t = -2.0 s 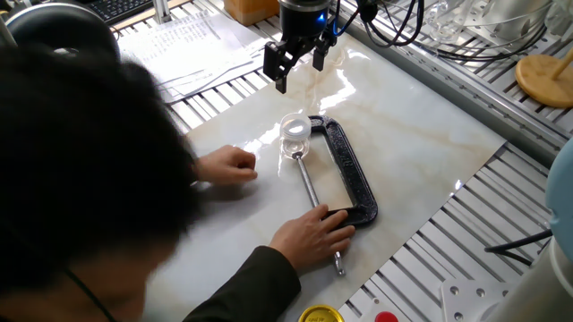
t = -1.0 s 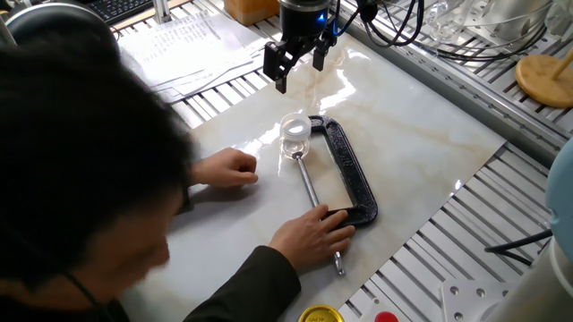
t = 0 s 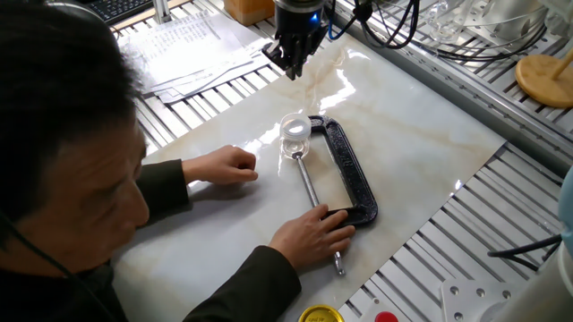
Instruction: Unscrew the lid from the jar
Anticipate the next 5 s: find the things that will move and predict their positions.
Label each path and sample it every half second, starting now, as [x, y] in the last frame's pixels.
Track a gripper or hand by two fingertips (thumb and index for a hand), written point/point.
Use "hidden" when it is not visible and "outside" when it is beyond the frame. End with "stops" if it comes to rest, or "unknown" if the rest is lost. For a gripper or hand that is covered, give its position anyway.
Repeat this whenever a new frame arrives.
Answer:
gripper: [292, 75]/[293, 75] [299, 79]/[299, 79] [302, 88]/[303, 88] [304, 85]/[304, 84] [305, 82]/[306, 81] [304, 92]/[305, 92] [300, 89]/[301, 88] [292, 80]/[293, 80] [300, 86]/[300, 85] [306, 95]/[307, 94] [303, 96]/[306, 94]

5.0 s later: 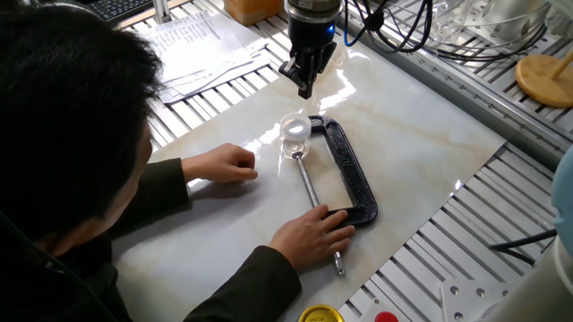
human hand on the left: [257, 174]/[252, 167] [257, 174]/[252, 167] [257, 174]/[252, 167] [258, 168]/[255, 162] [274, 156]/[273, 126] [274, 155]/[276, 124] [274, 153]/[276, 123] [275, 157]/[278, 128] stops
gripper: [303, 96]/[306, 94] [286, 97]/[303, 84] [278, 101]/[298, 84] [281, 114]/[305, 90] [285, 118]/[308, 93] [288, 123]/[310, 98] [287, 128]/[308, 102] [285, 133]/[305, 109] [288, 137]/[305, 112] [289, 140]/[305, 115] [289, 140]/[303, 119]

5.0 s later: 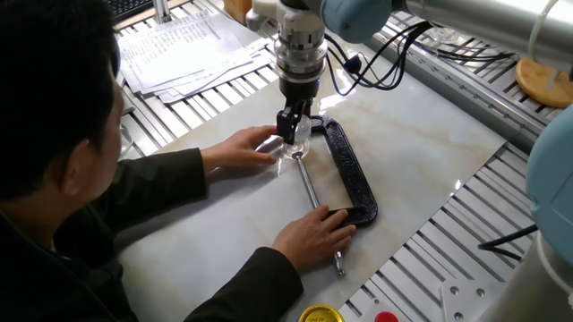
translucent white jar lid: [295, 126] [295, 126] [295, 126] [295, 126] [295, 126] [295, 126] [294, 126] [293, 126] [294, 125] [289, 126] [283, 124]
black C-clamp with steel screw: [337, 182] [337, 182] [337, 182] [337, 182] [337, 182] [337, 182] [336, 182] [335, 182] [335, 181] [331, 179] [325, 178]
human hand on the left: [276, 160]/[280, 130] [277, 160]/[281, 130] [277, 160]/[281, 130] [277, 160]/[281, 130] [277, 160]/[281, 130] [276, 160]/[280, 130] [276, 160]/[280, 130] [276, 159]/[280, 130] [276, 158]/[280, 130] [275, 152]/[275, 130] [273, 147]/[270, 123]
human hand on the right: [327, 207]/[346, 213] [327, 207]/[346, 213] [327, 207]/[346, 213] [327, 207]/[346, 213] [327, 207]/[346, 213] [327, 207]/[346, 213] [326, 207]/[346, 212] [325, 206]/[345, 211] [325, 205]/[345, 211] [320, 203]/[341, 208] [316, 202]/[336, 206]
gripper: [289, 140]/[303, 119] [293, 138]/[306, 117] [292, 139]/[306, 117] [290, 138]/[304, 116] [290, 136]/[299, 121] [293, 129]/[293, 129] [291, 129]/[291, 129] [294, 128]/[294, 128] [299, 118]/[299, 118] [287, 118]/[287, 118] [278, 116]/[278, 116]

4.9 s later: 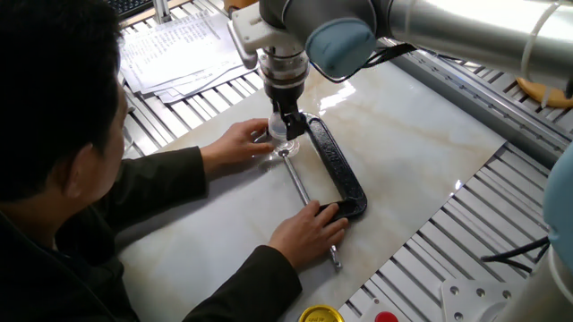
translucent white jar lid: [283, 124] [281, 122] [279, 120] [278, 119] [280, 119] [281, 120] [266, 119] [263, 127] [272, 129] [278, 123] [284, 119]
small clear jar: [285, 138] [284, 136] [283, 135] [283, 134] [282, 135] [282, 135] [269, 134] [264, 142] [273, 143] [278, 138] [283, 135]
black C-clamp with steel screw: [325, 178] [324, 178] [324, 179] [323, 178] [323, 177] [323, 176] [327, 177] [352, 174] [395, 180] [404, 181] [404, 181]
human hand on the left: [273, 147]/[270, 123] [273, 146]/[269, 123] [274, 145]/[268, 123] [276, 145]/[268, 121] [282, 145]/[270, 117] [288, 145]/[272, 113] [274, 142]/[255, 111] [268, 150]/[249, 119] [271, 154]/[261, 121] [280, 147]/[267, 116] [286, 143]/[271, 118]
human hand on the right: [316, 202]/[337, 207] [315, 202]/[336, 206] [314, 201]/[335, 205] [314, 201]/[335, 205] [314, 201]/[335, 205] [315, 201]/[336, 205] [321, 202]/[341, 206] [341, 198]/[365, 205] [278, 157]/[310, 153] [268, 146]/[297, 139] [268, 151]/[298, 136]
gripper: [280, 118]/[280, 118] [280, 122]/[274, 113] [287, 132]/[266, 105] [290, 130]/[267, 102] [290, 135]/[272, 105] [291, 137]/[286, 108] [291, 133]/[297, 107] [287, 131]/[299, 107] [289, 128]/[301, 104] [285, 127]/[299, 104] [276, 125]/[290, 102]

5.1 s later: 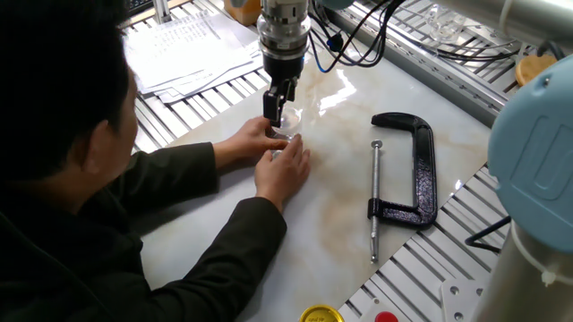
human hand on the left: [287, 143]/[271, 119] [286, 140]/[269, 115] [283, 140]/[268, 115] [283, 140]/[268, 115] [284, 141]/[271, 112] [284, 141]/[272, 112] [284, 141]/[272, 112] [283, 143]/[270, 113] [281, 143]/[264, 119] [279, 144]/[261, 119] [278, 144]/[260, 115]
gripper: [276, 123]/[290, 100] [276, 123]/[289, 100] [276, 123]/[286, 104] [276, 120]/[282, 111] [280, 119]/[282, 110] [279, 112]/[278, 101] [278, 115]/[270, 97] [276, 117]/[269, 90] [263, 125]/[271, 100] [265, 126]/[276, 102] [265, 127]/[278, 105]

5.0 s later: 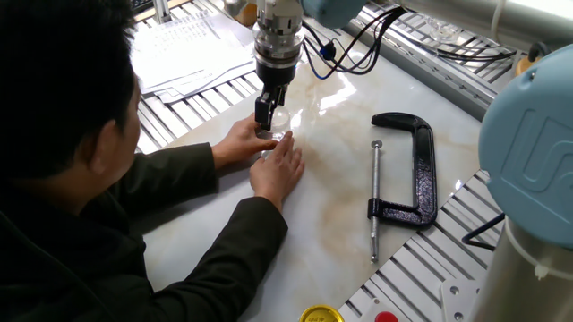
translucent white jar lid: [276, 118] [276, 118] [276, 118] [276, 118] [276, 118] [281, 116] [282, 110] [291, 94] [300, 86] [306, 94] [309, 109]
small clear jar: [276, 134] [276, 134] [276, 134] [276, 134] [277, 134] [280, 132] [281, 131] [282, 131] [284, 133] [286, 135] [287, 139]
human hand on the left: [278, 144]/[260, 115] [278, 144]/[260, 119] [278, 144]/[260, 119] [278, 143]/[260, 116] [278, 143]/[264, 114] [282, 142]/[269, 114] [282, 142]/[271, 114] [283, 145]/[279, 118] [284, 147]/[284, 121] [283, 151]/[287, 125] [280, 154]/[289, 131]
human hand on the right: [261, 159]/[290, 131] [261, 159]/[290, 131] [261, 159]/[290, 131] [261, 159]/[290, 131] [262, 158]/[291, 132] [265, 157]/[294, 133] [265, 157]/[293, 133] [267, 157]/[295, 136] [271, 156]/[297, 139] [273, 156]/[301, 141] [272, 157]/[307, 142]
gripper: [265, 127]/[278, 105] [266, 126]/[282, 107] [267, 125]/[280, 110] [267, 126]/[276, 113] [284, 120]/[284, 107] [280, 119]/[274, 107] [282, 115]/[271, 105] [290, 98]/[282, 89] [301, 88]/[295, 73] [312, 85]/[307, 61] [310, 89]/[306, 64]

